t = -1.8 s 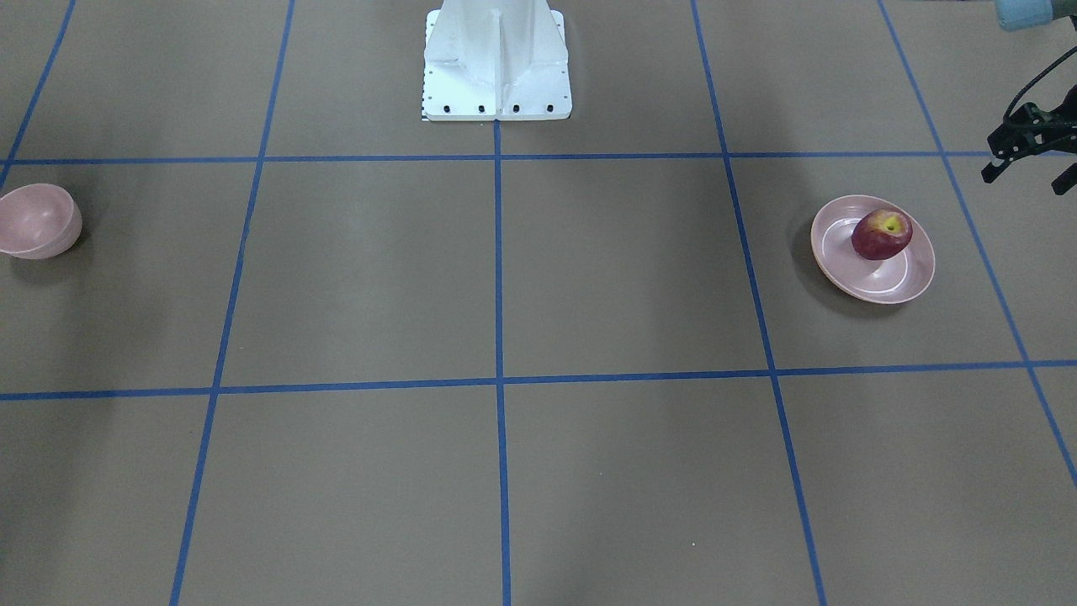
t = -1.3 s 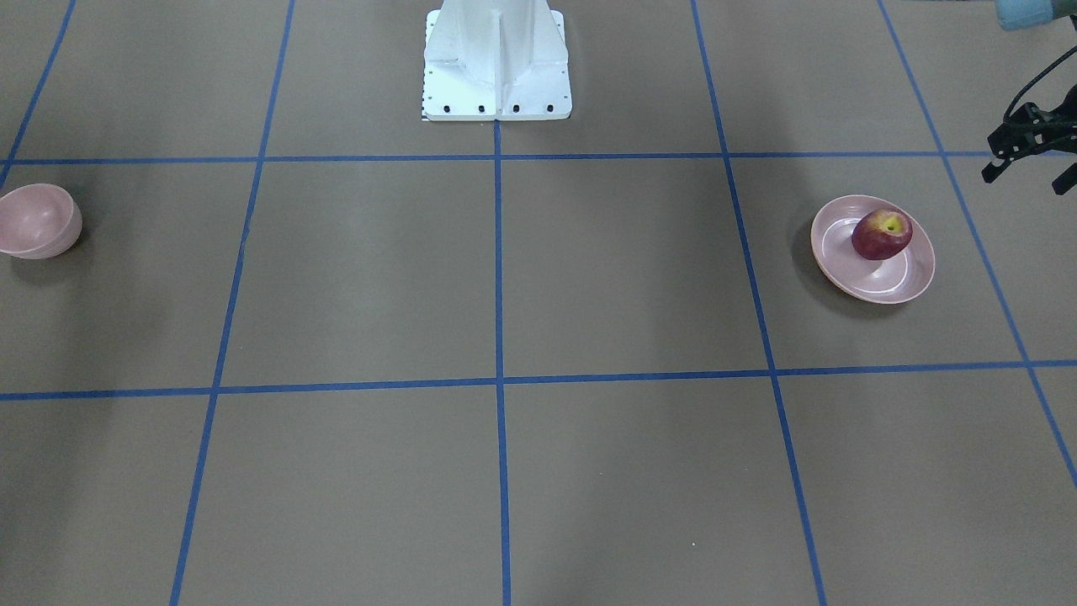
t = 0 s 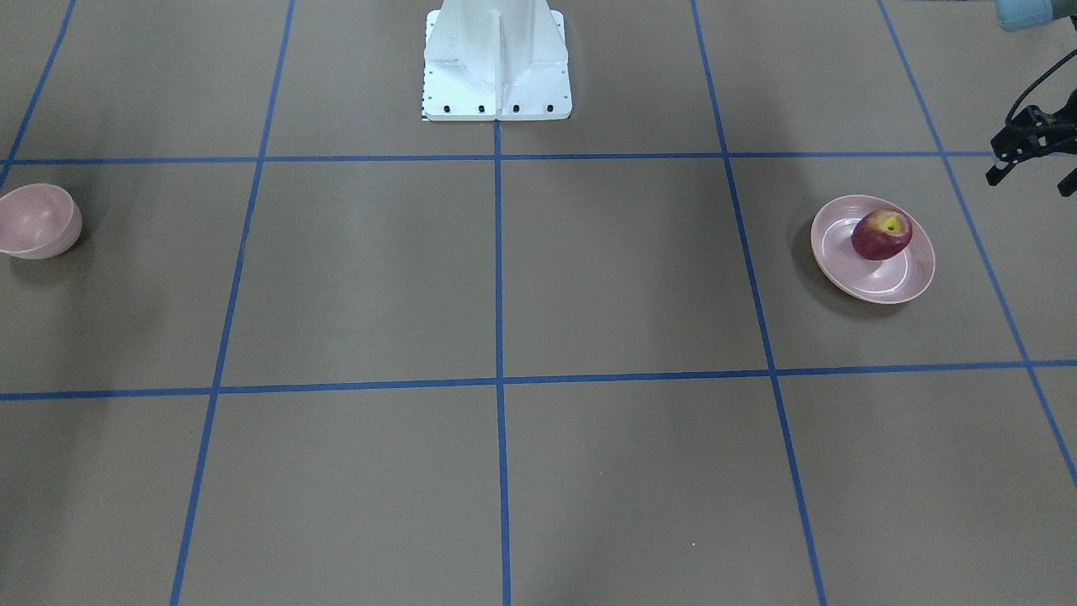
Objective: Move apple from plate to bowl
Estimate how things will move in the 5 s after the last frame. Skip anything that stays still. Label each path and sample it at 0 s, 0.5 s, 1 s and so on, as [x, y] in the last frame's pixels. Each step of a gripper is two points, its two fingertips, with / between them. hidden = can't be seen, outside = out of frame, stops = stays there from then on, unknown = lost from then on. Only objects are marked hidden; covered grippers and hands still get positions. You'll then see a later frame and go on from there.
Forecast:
small pink bowl: [37, 221] [37, 221] [37, 221] [37, 221] [39, 222] [41, 223] [135, 248] [287, 288] [438, 328] [478, 341] [486, 346]
robot's left gripper: [1058, 194]/[992, 183] [1058, 194]/[992, 184] [1058, 196]/[992, 186] [1058, 197]/[992, 186] [1059, 196]/[992, 186] [1059, 196]/[992, 185] [1058, 196]/[992, 186] [1053, 200]/[987, 191] [1033, 205]/[968, 197] [1023, 206]/[959, 197] [985, 199]/[926, 194]
robot's right gripper: outside outside outside [27, 220]/outside [29, 223]/outside [16, 229]/[2, 230] [37, 241]/[33, 241] [201, 305]/[198, 305] [414, 327]/[411, 326] [453, 337]/[451, 336] [458, 342]/[454, 341]

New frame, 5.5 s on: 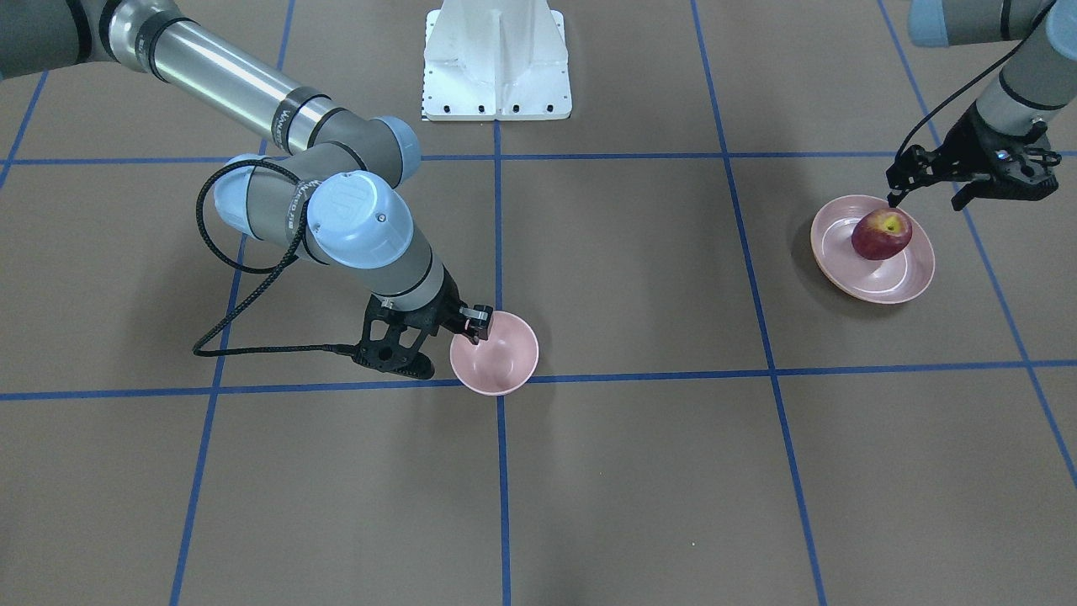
red apple: [882, 234] [882, 234] [878, 234] [866, 234] [854, 234] [779, 256] [629, 305] [507, 344] [498, 345] stops
robot's left gripper: [952, 208]/[892, 205] [924, 231]/[867, 223] [916, 237]/[860, 228] [911, 242]/[857, 234] [894, 241]/[848, 234] [831, 253]/[784, 244] [657, 285]/[603, 286] [527, 339]/[470, 347] [518, 342]/[464, 349] [519, 338]/[464, 345] [524, 334]/[461, 342]
robot's right gripper: [474, 339]/[440, 332] [457, 338]/[398, 326] [449, 336]/[391, 324] [405, 333]/[346, 322] [215, 315]/[157, 307] [52, 277]/outside [28, 268]/outside stops

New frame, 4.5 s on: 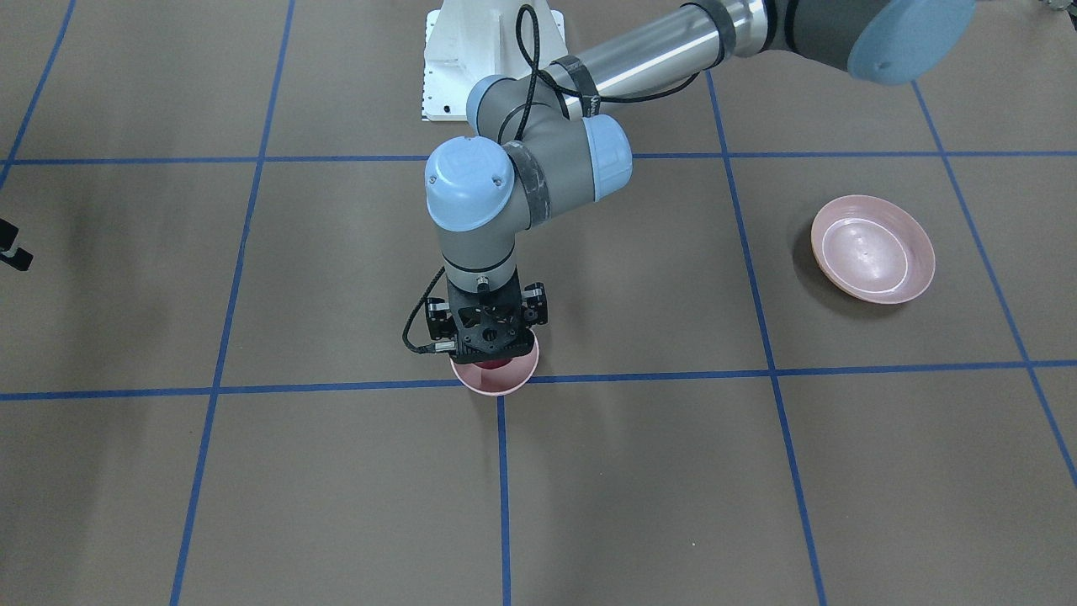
robot's left gripper: [519, 338]/[464, 345] [524, 334]/[461, 341] [629, 290]/[565, 290] [849, 243]/[781, 231] [1002, 219]/[931, 202] [1011, 216]/[940, 199] [1024, 218]/[955, 206] [1038, 220]/[971, 212] stops
robot's right gripper: [31, 264]/outside [31, 264]/outside [22, 266]/outside outside outside stops

